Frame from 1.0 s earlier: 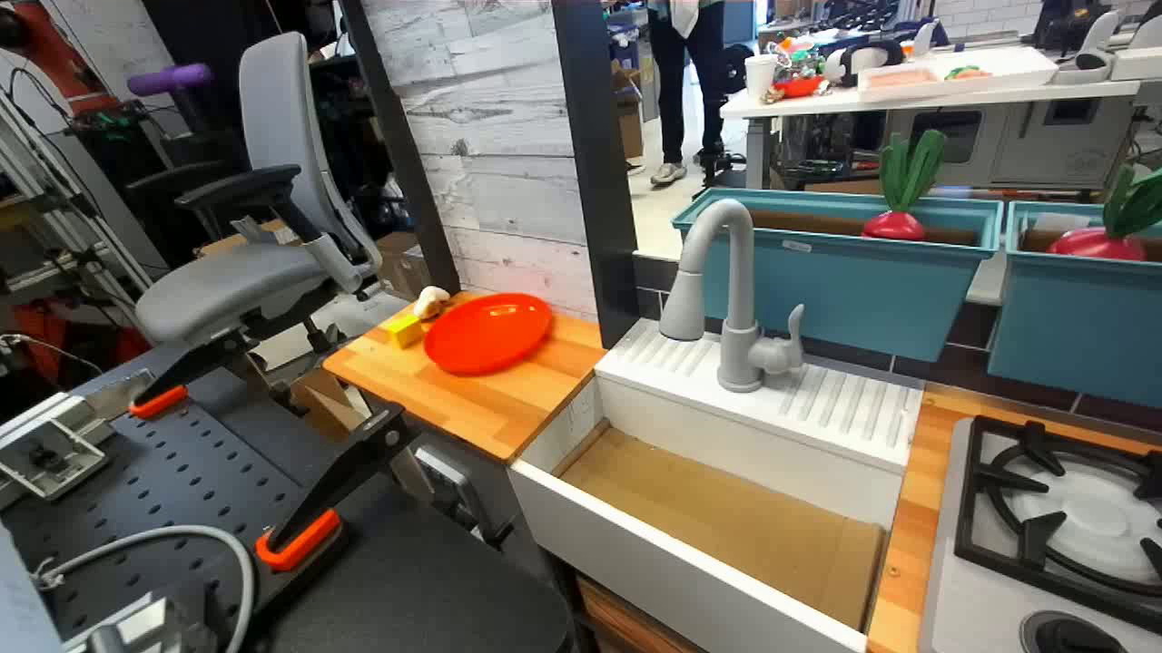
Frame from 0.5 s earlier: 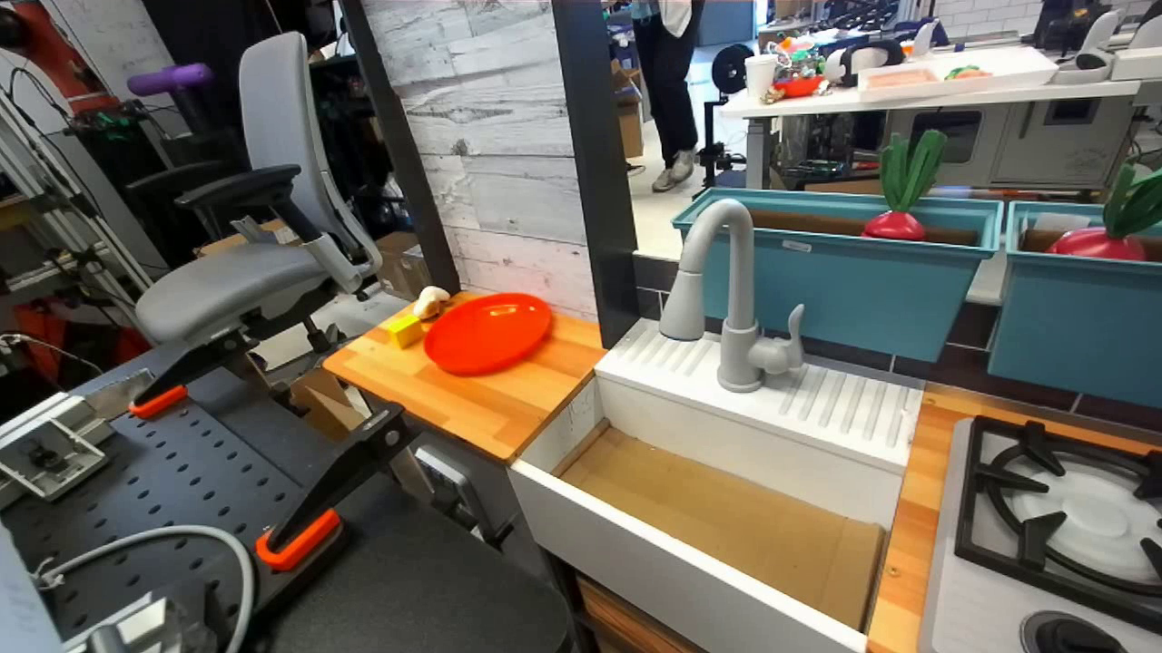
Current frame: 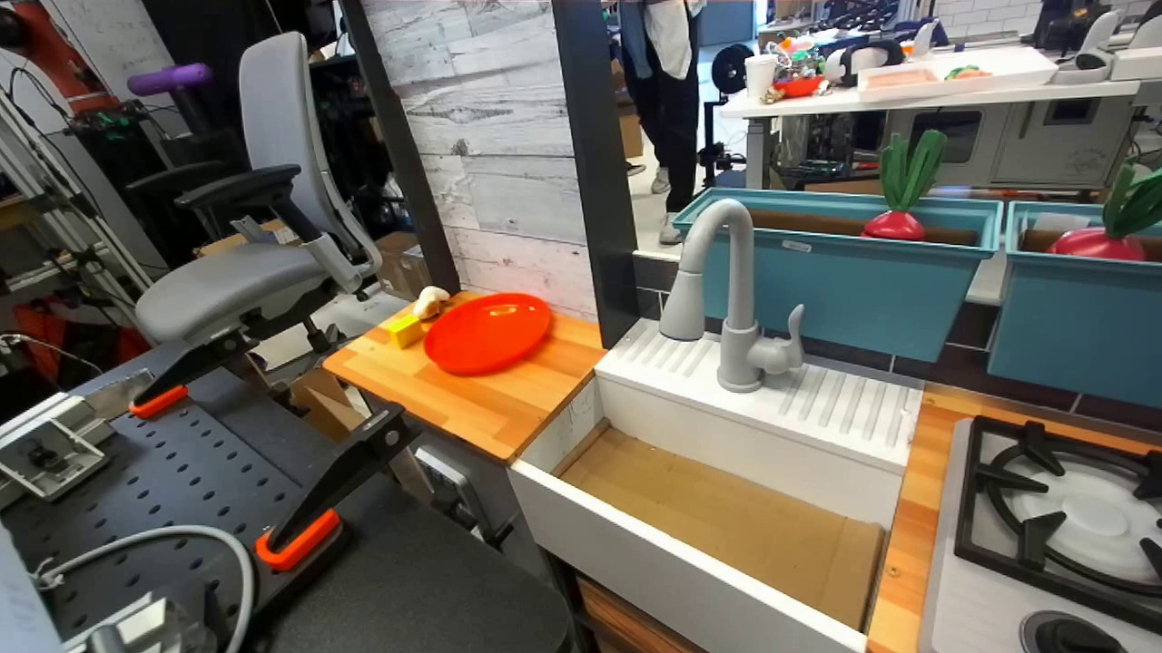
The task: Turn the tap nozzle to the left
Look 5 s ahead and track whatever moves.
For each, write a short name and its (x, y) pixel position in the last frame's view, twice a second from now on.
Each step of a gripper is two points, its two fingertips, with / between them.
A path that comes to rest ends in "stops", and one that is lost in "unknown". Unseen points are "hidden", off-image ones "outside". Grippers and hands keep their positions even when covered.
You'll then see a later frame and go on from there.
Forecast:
grey curved tap nozzle: (712, 261) (712, 261) (712, 261) (712, 261) (712, 261) (710, 261) (699, 257) (693, 251) stops
gripper: outside outside (621, 118)/(556, 110) (707, 210)/(636, 191) (723, 251)/(658, 231) (720, 263)/(694, 254) (692, 263)/(676, 254) (667, 232)/(658, 218) (665, 226)/(661, 210) (662, 202)/(656, 162) (613, 130)/(593, 76)

